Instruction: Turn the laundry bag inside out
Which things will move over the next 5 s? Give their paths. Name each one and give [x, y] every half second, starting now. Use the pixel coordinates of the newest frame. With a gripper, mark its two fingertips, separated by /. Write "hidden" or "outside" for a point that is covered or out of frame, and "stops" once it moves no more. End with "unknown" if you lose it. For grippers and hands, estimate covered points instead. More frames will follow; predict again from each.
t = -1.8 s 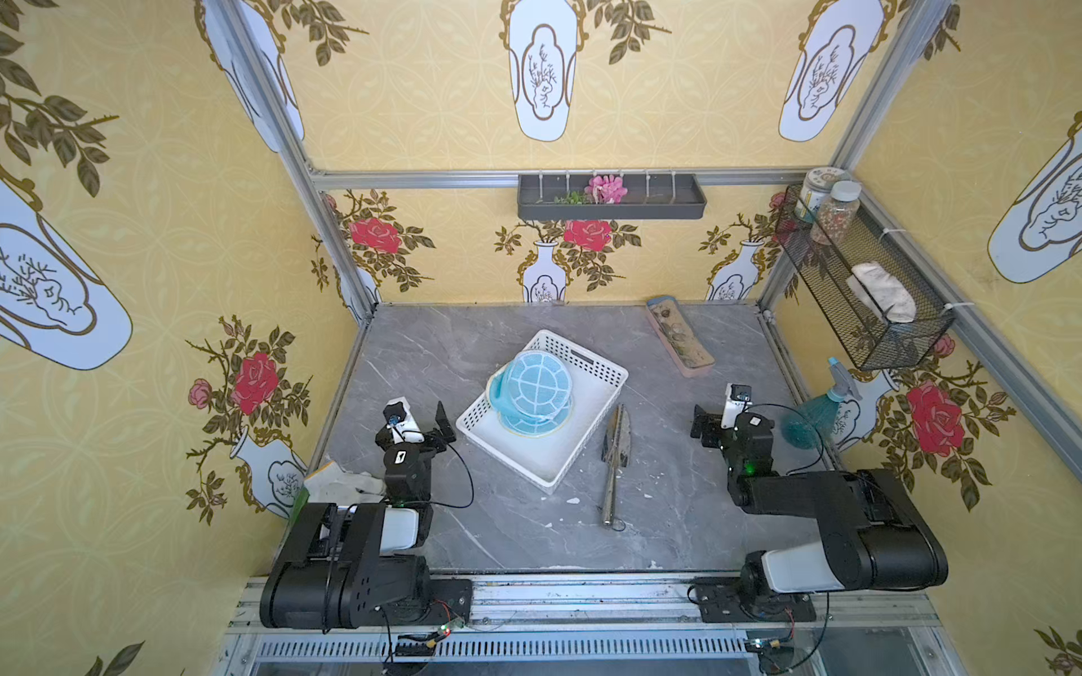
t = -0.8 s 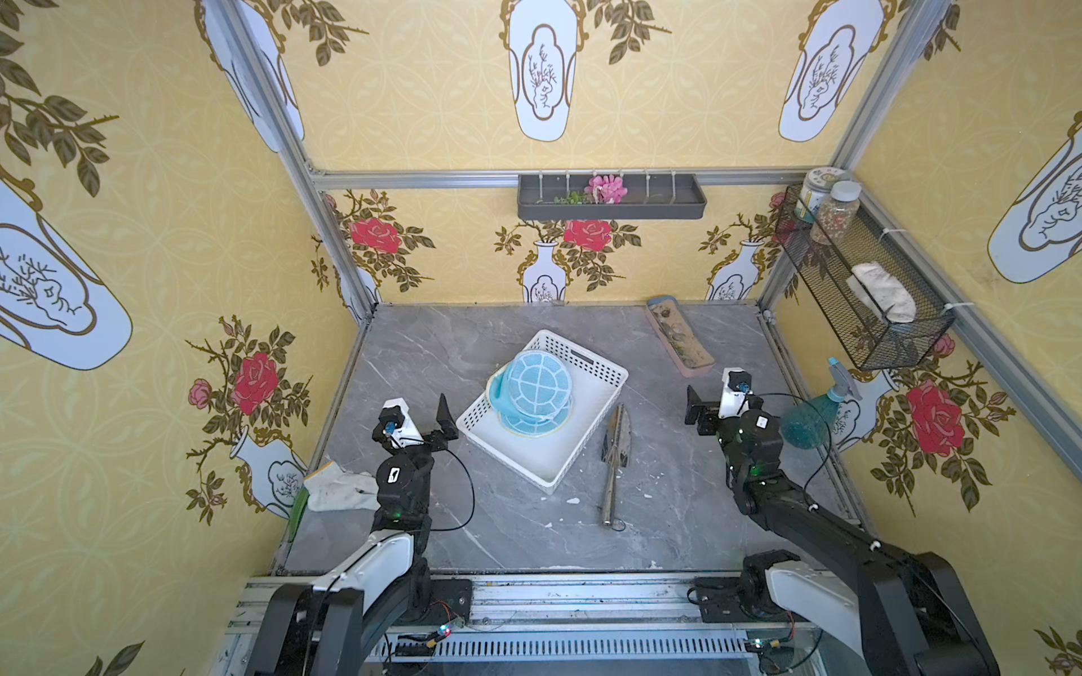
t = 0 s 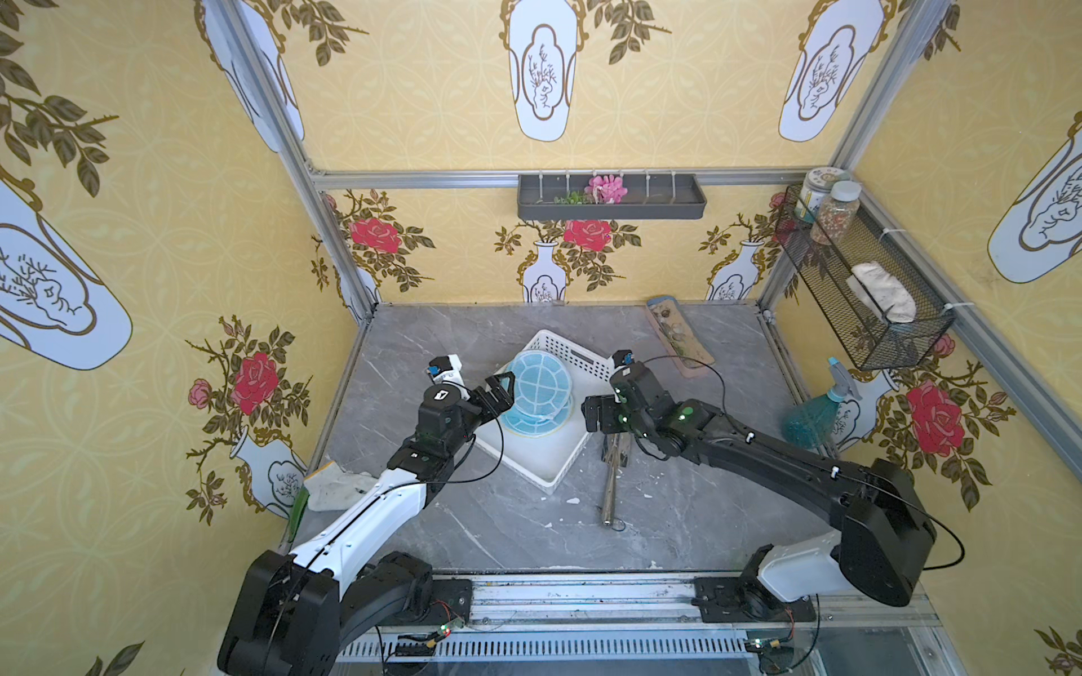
blue mesh laundry bag: [531, 392] [531, 392] [533, 391] [533, 384] [522, 358] [514, 350] [516, 358] [515, 366] [512, 372] [511, 378] [530, 375]
white plastic basket: [543, 409] [543, 409] [543, 409] [542, 408] [538, 402] [533, 390] stops
robot's left gripper: [478, 388]/[511, 376] [483, 402]/[518, 386] [494, 398]/[518, 388] [505, 381]/[512, 378] [498, 351]/[502, 350] [488, 340]/[492, 340] [496, 341]/[498, 340] [506, 341]/[507, 339] [496, 347]/[497, 346] [495, 350]/[496, 349] [476, 341]/[498, 328]
robot's right gripper: [585, 406]/[625, 402] [605, 408]/[648, 413] [600, 407]/[636, 416] [596, 408]/[614, 414] [594, 396]/[599, 399] [590, 376]/[593, 377] [599, 353]/[638, 363] [536, 431]/[566, 388] [534, 427]/[568, 386] [513, 400]/[538, 372] [558, 361]/[560, 359]

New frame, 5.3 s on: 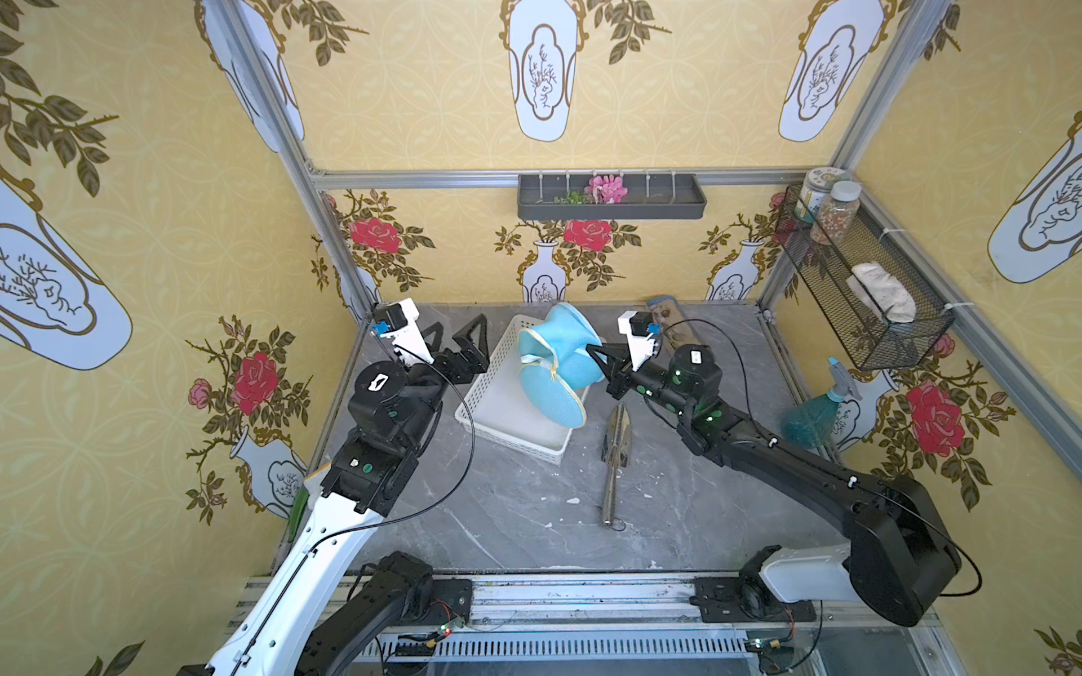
blue mesh laundry bag: [560, 363] [561, 387] [562, 411] [563, 434] [557, 411] [551, 387] [547, 368] [550, 368] [548, 380] [550, 386] [545, 398]
robot's left gripper: [438, 322]/[483, 319] [484, 342]/[525, 374] [497, 338]/[534, 373] [521, 354]/[540, 400] [539, 389]/[543, 411] [541, 391]/[542, 393] [527, 357]/[528, 358] [530, 360]/[531, 361] [533, 366]/[534, 367] [530, 363]/[540, 377] [531, 366]/[545, 387]
robot's right gripper: [587, 347]/[589, 345] [597, 357]/[598, 356] [581, 377]/[582, 375] [581, 398]/[581, 396] [583, 405]/[583, 402] [581, 399]/[593, 363] [540, 431]/[562, 387] [531, 396]/[551, 369] [540, 394]/[565, 365] [540, 376]/[541, 375] [543, 364]/[544, 363]

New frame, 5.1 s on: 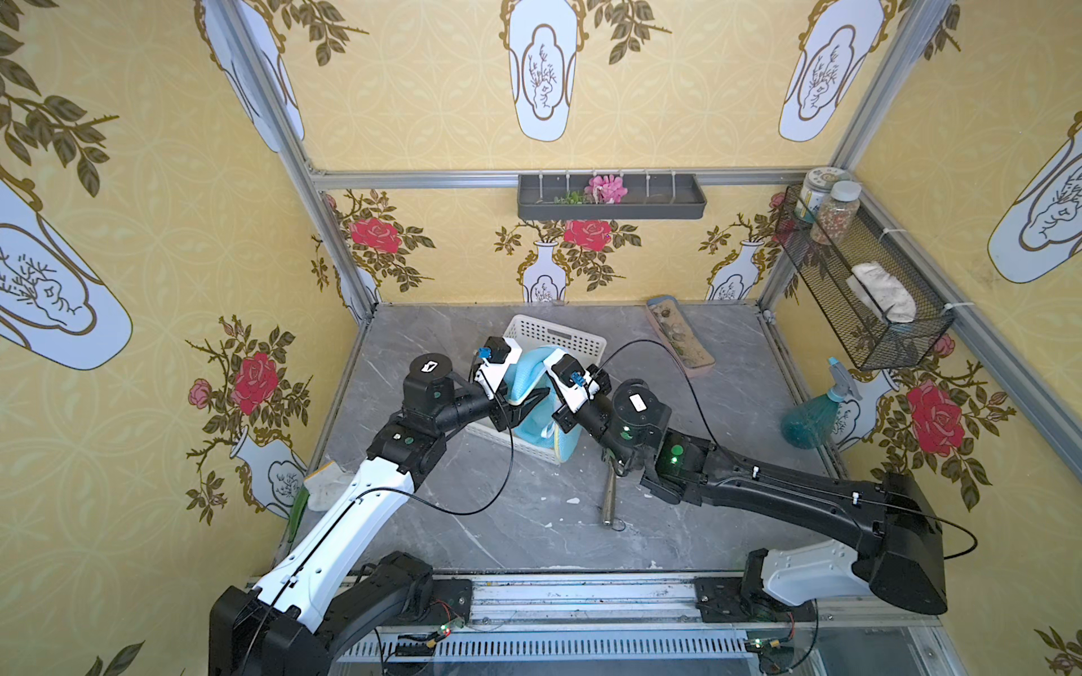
blue mesh laundry bag: [544, 401] [544, 395] [544, 398] [543, 401] [545, 401] [552, 397] [567, 388] [573, 377] [565, 367] [556, 357] [555, 356]
robot's left gripper: [530, 366]/[546, 389] [525, 359]/[548, 388] [518, 362]/[537, 382] [526, 367]/[539, 383] [528, 365]/[545, 390] [532, 372]/[542, 387] [538, 377]/[538, 377] [552, 395]/[553, 397] [542, 376]/[543, 378] [532, 354]/[532, 356] [532, 356]/[533, 357]
robot's right gripper: [544, 364]/[546, 362] [534, 366]/[536, 365] [549, 360]/[550, 359] [556, 360]/[558, 359] [566, 359]/[567, 358] [571, 350]/[572, 349] [578, 345]/[579, 344] [582, 332]/[589, 325] [594, 347]/[617, 333] [602, 336]/[621, 328] [601, 336]/[602, 336]

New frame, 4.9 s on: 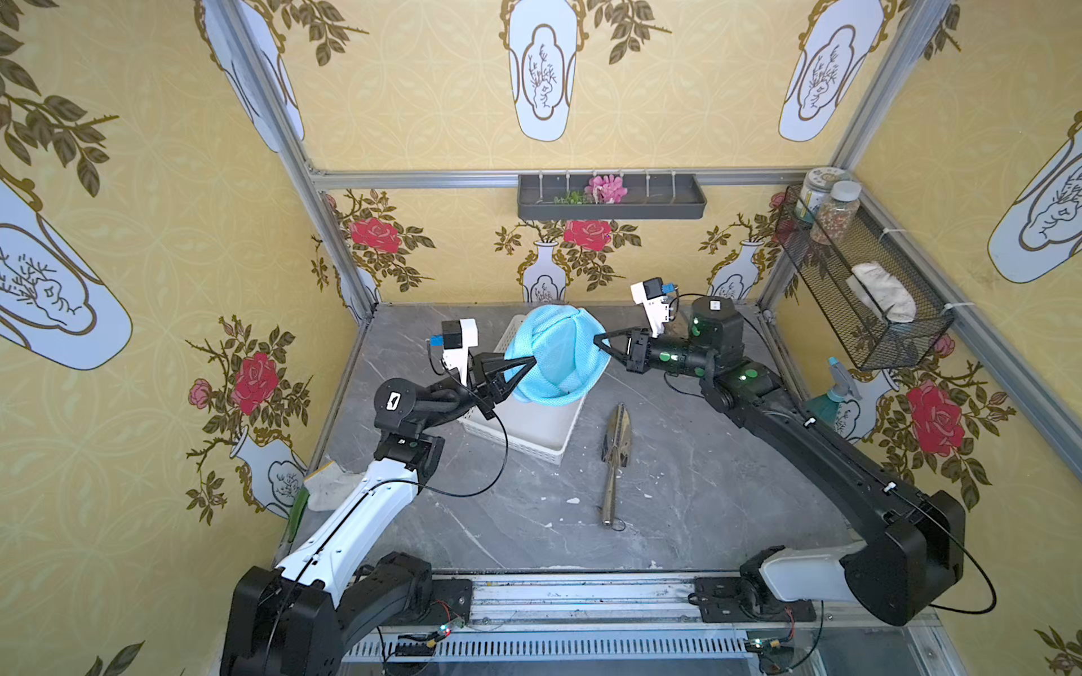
blue mesh laundry bag: [556, 355] [549, 362] [551, 346] [560, 372] [572, 367] [581, 366] [578, 374] [578, 370] [577, 367] [578, 353] [584, 332]
robot's left gripper: [531, 354]/[532, 356] [528, 352]/[528, 354] [527, 342]/[527, 343] [539, 352]/[539, 353] [532, 340]/[533, 360] [513, 331]/[525, 346] [534, 339]/[539, 343] [534, 338]/[539, 341] [519, 333]/[519, 334] [530, 352]/[542, 360] [530, 345]/[554, 373]
robot's right gripper: [596, 338]/[598, 338] [577, 355]/[585, 355] [637, 334]/[658, 323] [584, 357]/[590, 330] [585, 359]/[585, 357] [587, 353]/[588, 351] [581, 354]/[582, 353] [580, 354]/[581, 353] [600, 371]/[600, 369] [598, 326]/[598, 325] [604, 306]/[605, 305]

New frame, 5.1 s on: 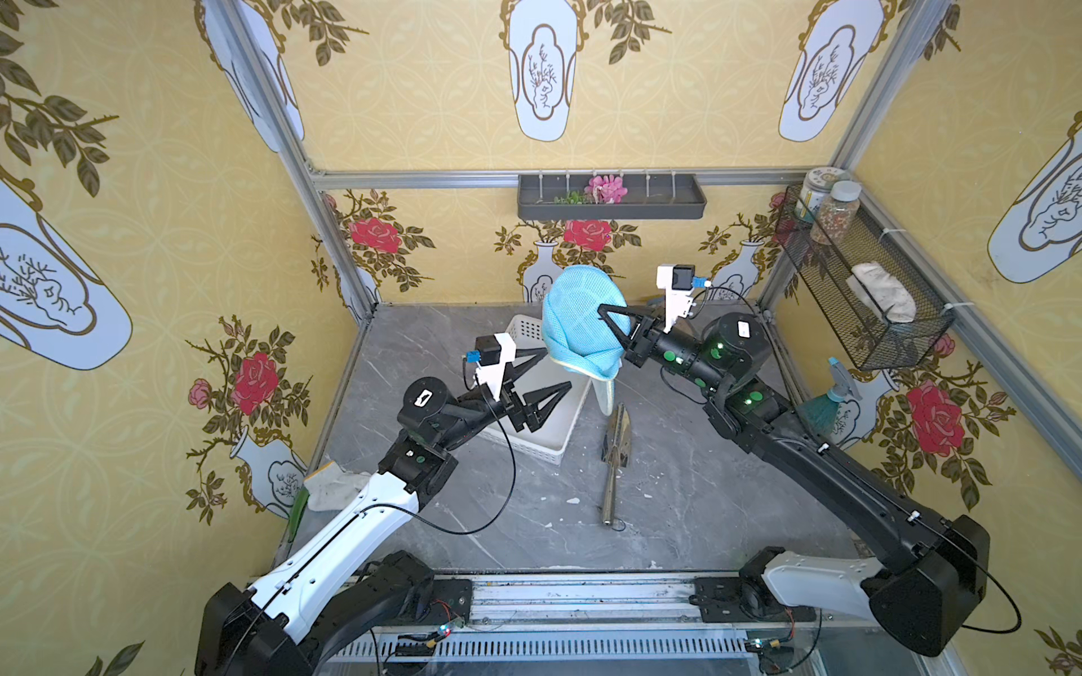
blue mesh laundry bag: [585, 328] [589, 331] [588, 331] [601, 325] [619, 312] [602, 327] [590, 333] [577, 337] [575, 351] [585, 374] [565, 374]
robot's left gripper: [543, 347]/[567, 381] [540, 339]/[562, 373] [555, 358]/[555, 358] [562, 379]/[562, 380] [559, 375]/[566, 392] [549, 330]/[566, 356] [562, 339]/[574, 372] [548, 330]/[561, 352] [552, 333]/[552, 333] [539, 318]/[540, 319] [514, 321]/[515, 322]
robot's right gripper: [601, 307]/[602, 306] [604, 309]/[605, 308] [604, 309]/[605, 309] [630, 287]/[630, 287] [648, 274]/[647, 275] [619, 295]/[620, 296] [615, 300]/[615, 301] [588, 306]/[588, 307] [603, 300]/[606, 310] [643, 343]/[677, 330] [633, 389]/[660, 358]

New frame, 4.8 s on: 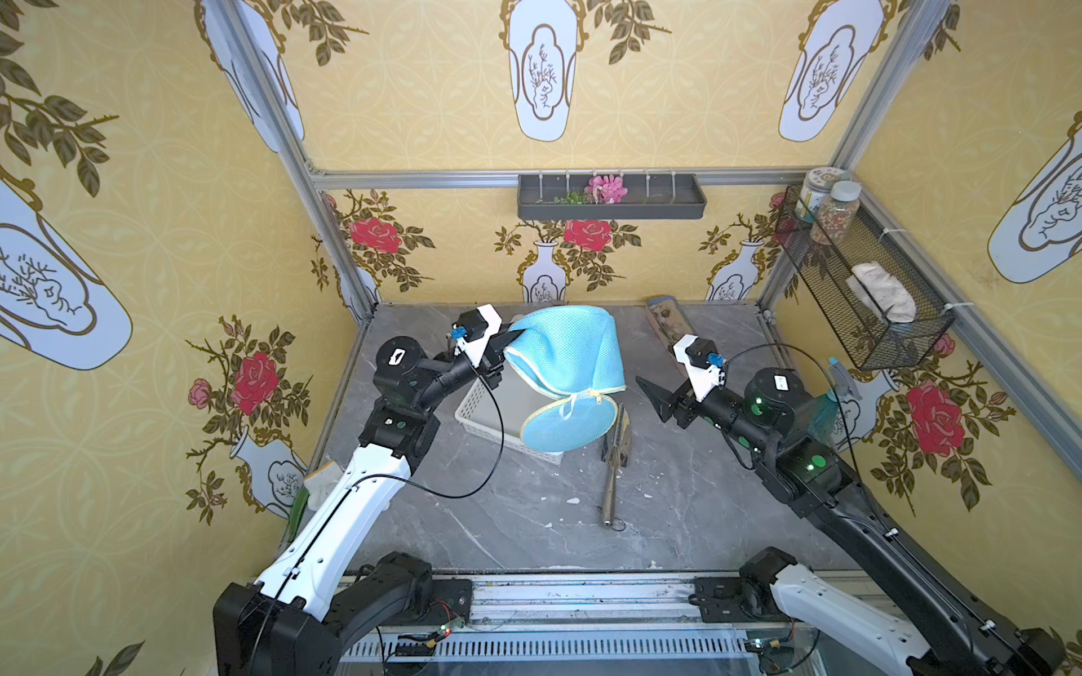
blue mesh laundry bag: [568, 372] [561, 377] [556, 360] [553, 359] [559, 354] [594, 353] [592, 370] [580, 397] [573, 385] stops
robot's left gripper: [524, 320]/[525, 322] [516, 322]/[517, 323] [508, 316]/[509, 317] [508, 315]/[509, 316] [493, 313]/[516, 334] [450, 336]/[484, 352] [533, 345]/[554, 377] [558, 359]/[576, 391] [560, 367]/[568, 380] [565, 371]/[566, 373] [556, 361]/[557, 363]
robot's right gripper: [637, 377]/[667, 349] [606, 406]/[627, 370] [621, 407]/[648, 373] [598, 381]/[610, 362] [605, 355]/[606, 354] [628, 324]/[629, 323] [615, 335]/[617, 334] [568, 358]/[569, 357] [574, 348]/[576, 347] [584, 341]/[586, 339] [608, 377]/[634, 352]

